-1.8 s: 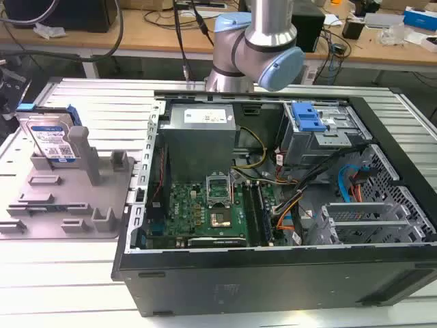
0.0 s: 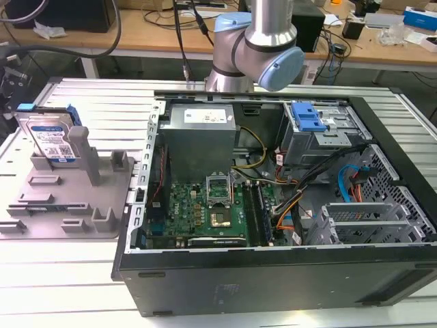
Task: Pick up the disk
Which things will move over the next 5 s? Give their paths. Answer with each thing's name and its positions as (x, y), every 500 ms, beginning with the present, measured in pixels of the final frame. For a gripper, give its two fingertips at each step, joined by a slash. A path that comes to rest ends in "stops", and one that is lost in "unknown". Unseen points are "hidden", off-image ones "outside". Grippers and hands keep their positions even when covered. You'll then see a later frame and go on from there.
black robot gripper: (12, 126)/(22, 110) (15, 126)/(23, 110) (25, 127)/(27, 111) (26, 127)/(27, 111) (26, 126)/(26, 111) (25, 125)/(26, 111) (24, 125)/(25, 111) (22, 125)/(25, 111) stops

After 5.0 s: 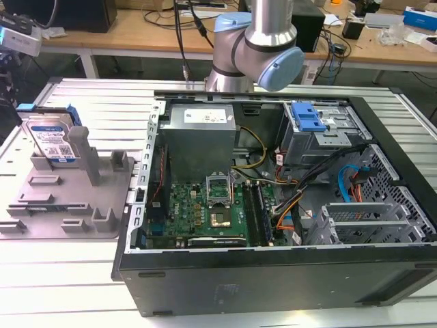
black robot gripper: (19, 125)/(25, 110) (22, 119)/(27, 106) (25, 112)/(29, 102) (21, 115)/(33, 101) (21, 115)/(35, 99) (23, 111)/(36, 96) (21, 110)/(35, 95) (19, 109)/(33, 94) (19, 109)/(32, 95) (19, 111)/(32, 97) (20, 114)/(33, 99)

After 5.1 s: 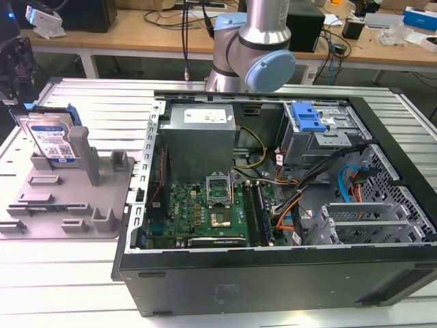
black robot gripper: (20, 114)/(33, 100) (21, 116)/(34, 101) (22, 118)/(35, 103) (23, 120)/(36, 105) (24, 122)/(36, 107) (25, 123)/(37, 108) (26, 125)/(38, 110) (26, 127)/(39, 112) stops

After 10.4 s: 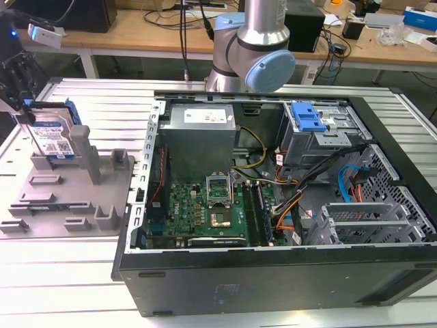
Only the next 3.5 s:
hard disk in blue caddy: (51, 132) (48, 127) (44, 121) (40, 113) (36, 105) (31, 94) (21, 73) (13, 54)
black robot gripper: (27, 124)/(33, 115) (24, 118)/(30, 109) (20, 110)/(26, 101) (14, 100)/(21, 92) (9, 90)/(15, 82) (3, 78)/(9, 70) outside outside

